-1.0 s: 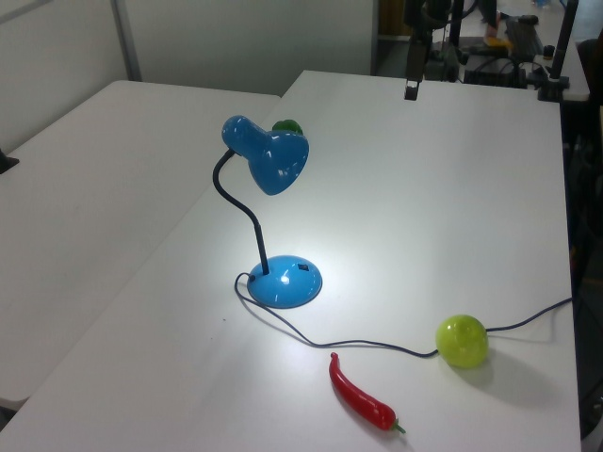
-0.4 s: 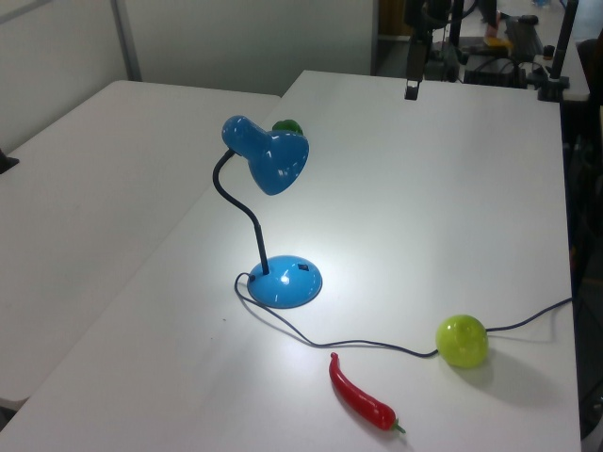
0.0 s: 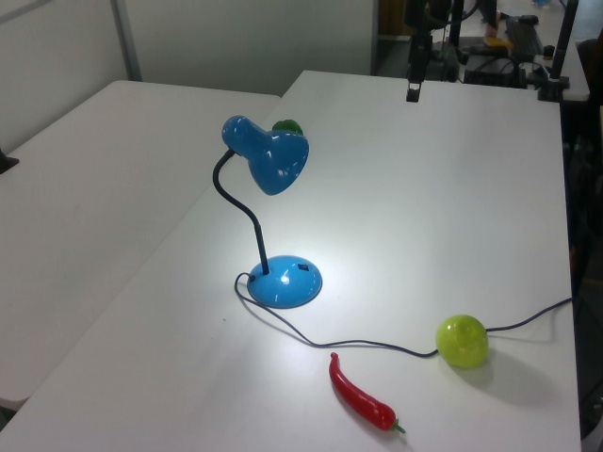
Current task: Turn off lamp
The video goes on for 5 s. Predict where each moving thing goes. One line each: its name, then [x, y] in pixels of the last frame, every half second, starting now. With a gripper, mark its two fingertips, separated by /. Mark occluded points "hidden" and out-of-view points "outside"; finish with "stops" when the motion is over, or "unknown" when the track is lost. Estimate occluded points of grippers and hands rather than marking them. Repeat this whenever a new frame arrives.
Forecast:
gripper: [414, 88]/[412, 101] [413, 96]/[412, 99] [413, 101]/[413, 101] [417, 116]/[417, 116] [407, 135]/[407, 135] [390, 171]/[390, 171] [368, 200]/[368, 200] [345, 218]/[345, 218] [331, 244]/[331, 244] [322, 256]/[322, 256] [316, 259]/[316, 259]

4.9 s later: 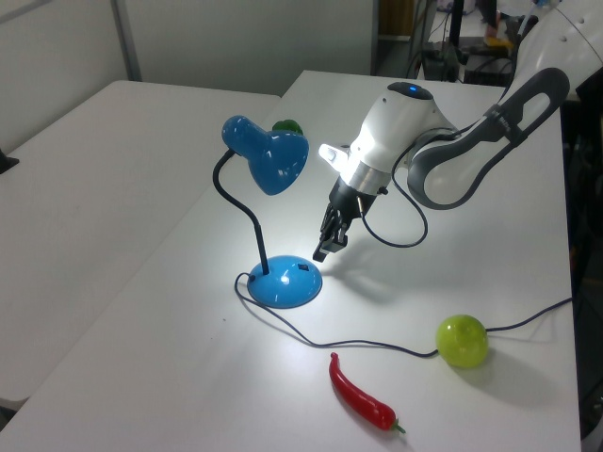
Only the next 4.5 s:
gripper: [317, 259]/[317, 260] [310, 262]/[310, 262] [304, 263]/[304, 264] [304, 263]/[304, 264] [304, 266]/[304, 266] [304, 268]/[304, 268] [312, 271]/[312, 271] [352, 256]/[352, 257] [402, 187]/[406, 204] [438, 96]/[429, 113]

